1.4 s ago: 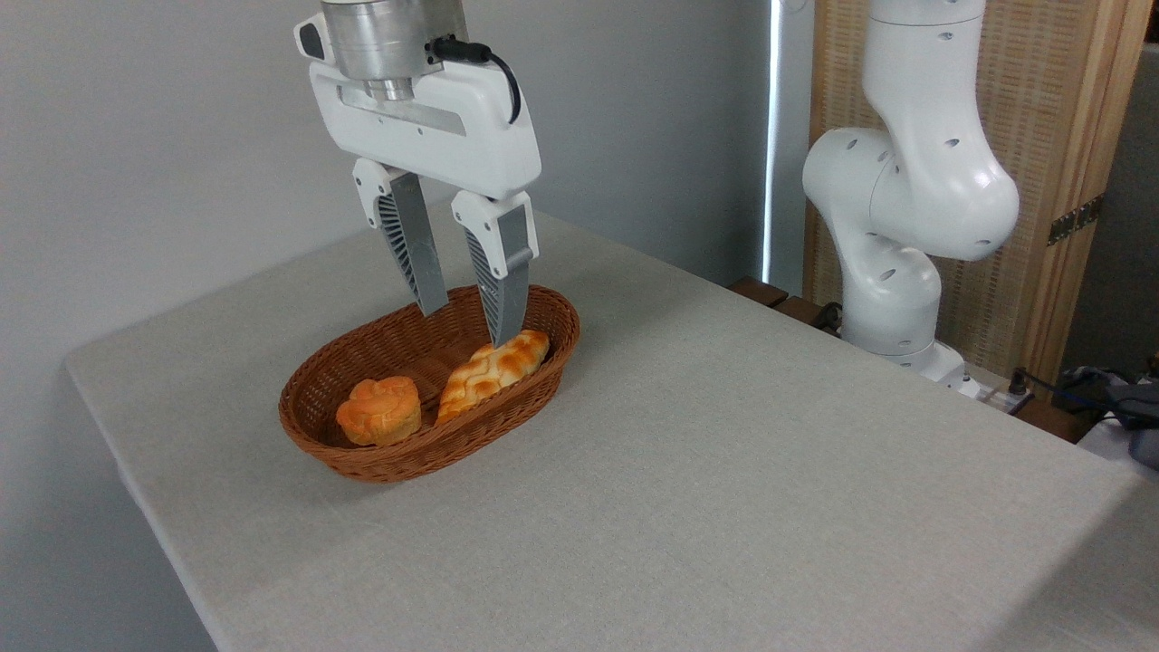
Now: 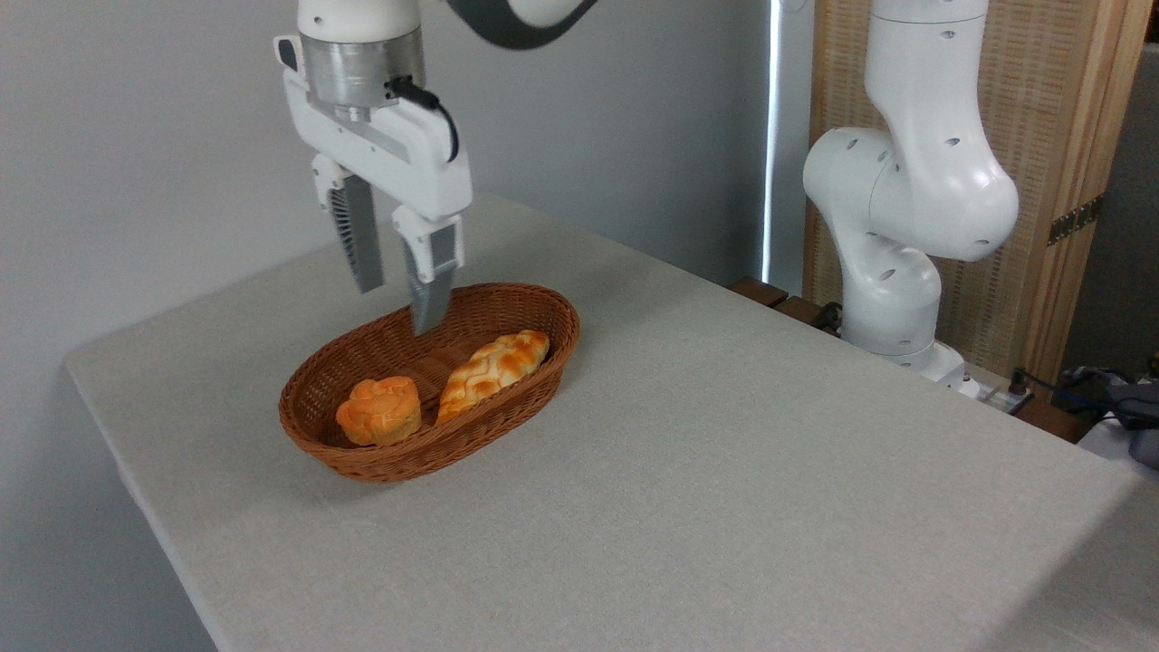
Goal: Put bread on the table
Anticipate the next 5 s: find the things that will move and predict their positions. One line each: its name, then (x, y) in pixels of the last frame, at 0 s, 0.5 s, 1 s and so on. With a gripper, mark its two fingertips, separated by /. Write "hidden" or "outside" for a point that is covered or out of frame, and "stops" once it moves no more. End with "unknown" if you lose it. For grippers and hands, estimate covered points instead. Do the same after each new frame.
round orange bread roll: (380, 411) (380, 411) (380, 411) (380, 411) (380, 411) (380, 410) (379, 410) (377, 409) (380, 403) (392, 388) (440, 416)
robot gripper: (369, 288)/(427, 330) (360, 328)/(406, 368) (359, 357)/(395, 398) (366, 360)/(402, 402) (366, 375)/(398, 417) (366, 377)/(396, 416) (367, 380)/(393, 415) (371, 388)/(389, 411) (376, 383)/(392, 404) (387, 365)/(406, 382) (428, 387)/(456, 406)

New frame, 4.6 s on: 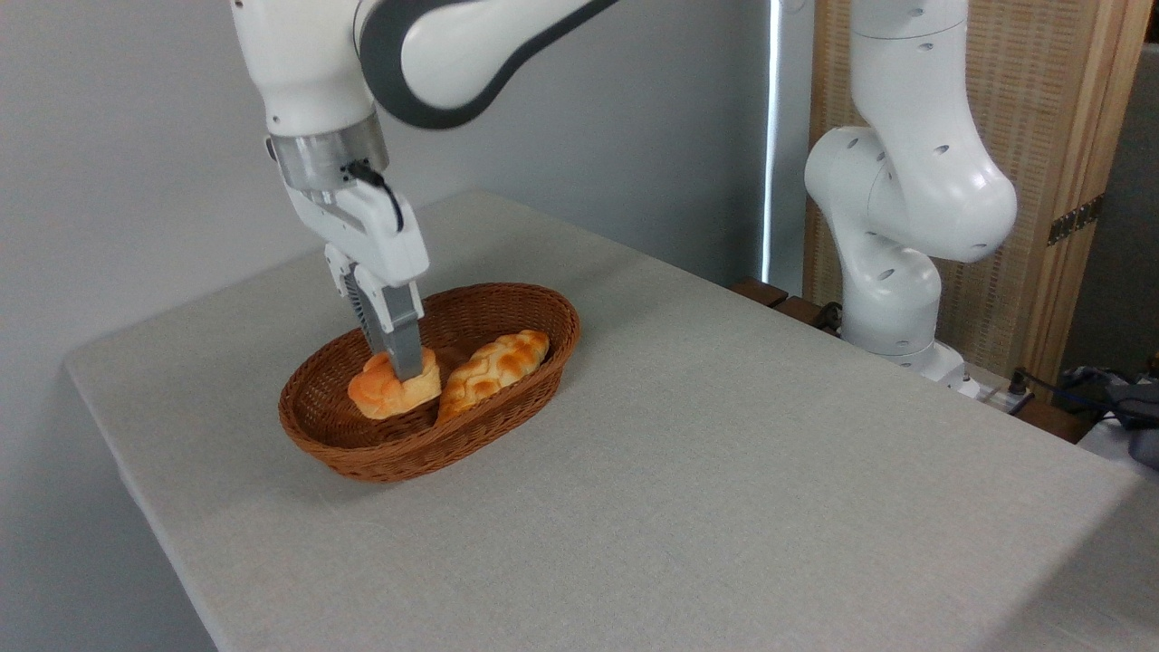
round orange bread roll: (395, 384) (451, 424) (486, 488) (522, 552) (551, 567) stops
robot gripper: (389, 360)/(409, 377) (438, 393)/(467, 413) (446, 426)/(485, 448) (453, 459)/(503, 484) (446, 441)/(501, 470) (437, 359)/(509, 396) (447, 276)/(515, 315) (446, 280)/(508, 321) (428, 284)/(490, 325) (432, 288)/(493, 328) (442, 292)/(503, 330)

